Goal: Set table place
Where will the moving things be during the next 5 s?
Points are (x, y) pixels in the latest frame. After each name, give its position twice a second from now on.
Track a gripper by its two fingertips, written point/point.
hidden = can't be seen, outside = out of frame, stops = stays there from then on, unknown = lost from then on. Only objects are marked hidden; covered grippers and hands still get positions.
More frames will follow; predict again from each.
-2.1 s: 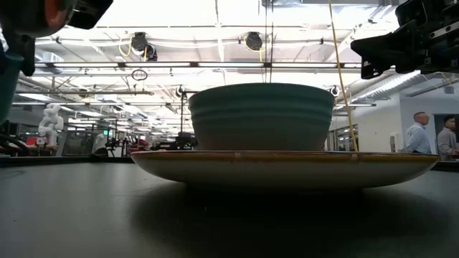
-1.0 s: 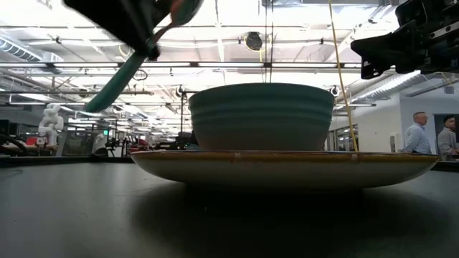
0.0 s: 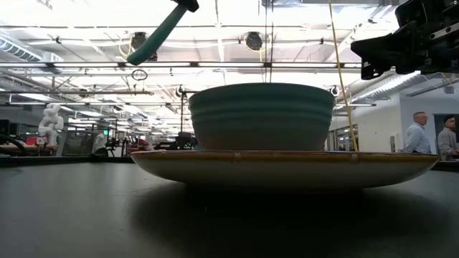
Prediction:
metal spoon with teal handle: (182, 8) (179, 37) (185, 22) (206, 33) (202, 55) (203, 72) (230, 71) (249, 64) (253, 67) (253, 82) (251, 91)
left gripper: (187, 6)/(194, 10) (186, 41)/(191, 42) (193, 24)/(197, 25) (210, 40)/(215, 39) (203, 61)/(208, 61) (198, 78)/(205, 78) (224, 79)/(232, 78) (241, 72)/(250, 70) (244, 75)/(253, 72) (245, 88)/(254, 86) (246, 96)/(255, 94)

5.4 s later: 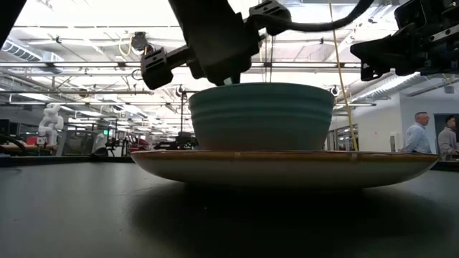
metal spoon with teal handle: (250, 97) (255, 97) (258, 101) (257, 110) hidden (260, 89) (264, 90) (270, 90) hidden hidden hidden
teal ribbed bowl: (262, 118) (262, 118) (260, 118) (261, 118) (272, 115) stops
left gripper: (247, 102)/(256, 100) (251, 100)/(260, 98) (252, 103)/(260, 101) (251, 111)/(260, 108) (259, 96)/(268, 94) (258, 86)/(267, 85) (255, 88)/(265, 86) (255, 89)/(266, 87) (261, 90)/(275, 89) stops

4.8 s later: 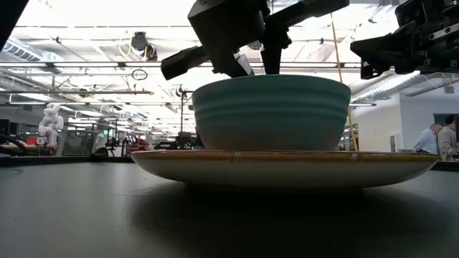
left gripper: (257, 93)/(275, 90) (267, 91)/(283, 88) (263, 93)/(280, 90) (258, 92)/(278, 88) (258, 92)/(278, 88) (258, 92)/(279, 88) (256, 92)/(280, 88) (254, 92)/(279, 88) (246, 91)/(271, 88) (244, 90)/(270, 86) (252, 87)/(277, 84)

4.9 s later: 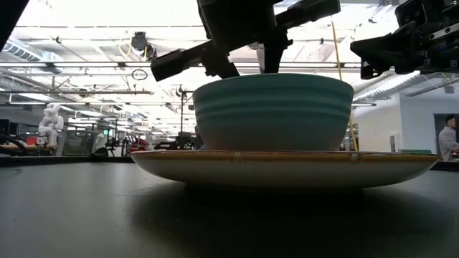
left gripper: (246, 90)/(271, 86) (278, 77)/(298, 75) (285, 75)/(300, 72) (293, 73)/(302, 69) (297, 72)/(303, 69) (298, 72)/(303, 69) (298, 72)/(303, 69) (298, 72)/(303, 69) outside outside outside

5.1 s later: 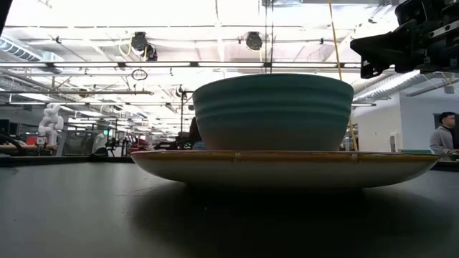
left gripper: outside outside outside outside outside outside (136, 0)/(142, 0) (132, 1)/(137, 0) (124, 4)/(127, 2) (117, 16)/(119, 12) (112, 32)/(114, 28)

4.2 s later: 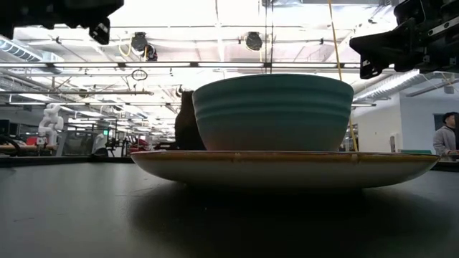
left gripper: (120, 6)/(123, 2) (115, 22)/(117, 19) (110, 39)/(112, 35) (106, 55)/(107, 50) (105, 67)/(106, 62) (103, 79)/(105, 74) (103, 86)/(104, 82) (103, 86)/(104, 82) (104, 88)/(106, 84) stops
right gripper: (350, 44)/(351, 40) (350, 42)/(351, 37) (350, 39)/(351, 35) (351, 36)/(352, 31) (355, 30)/(357, 26) (359, 25)/(361, 20) (362, 26)/(364, 20) (365, 34)/(366, 28) stops

